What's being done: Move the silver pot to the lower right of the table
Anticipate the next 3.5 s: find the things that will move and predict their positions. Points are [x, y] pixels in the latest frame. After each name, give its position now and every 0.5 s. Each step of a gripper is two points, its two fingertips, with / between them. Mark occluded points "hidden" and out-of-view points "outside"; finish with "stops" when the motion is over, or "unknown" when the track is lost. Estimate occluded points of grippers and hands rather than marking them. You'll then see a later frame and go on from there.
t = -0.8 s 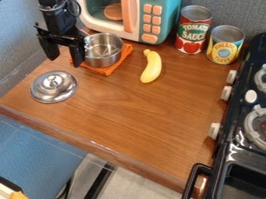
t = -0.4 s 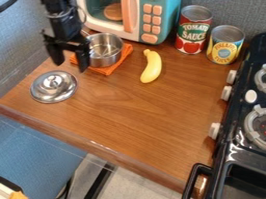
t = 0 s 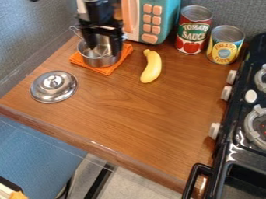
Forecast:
silver pot: [100, 50] [100, 50] [101, 51] [105, 49] [118, 73] [136, 108] [142, 123] [143, 125]
black robot gripper: [92, 49]/[115, 56] [105, 53]/[121, 62] [116, 57]/[122, 64] [119, 54]/[125, 59] [138, 81]/[143, 85] [156, 123]/[162, 129] [160, 131]/[169, 140] [148, 128]/[172, 143]

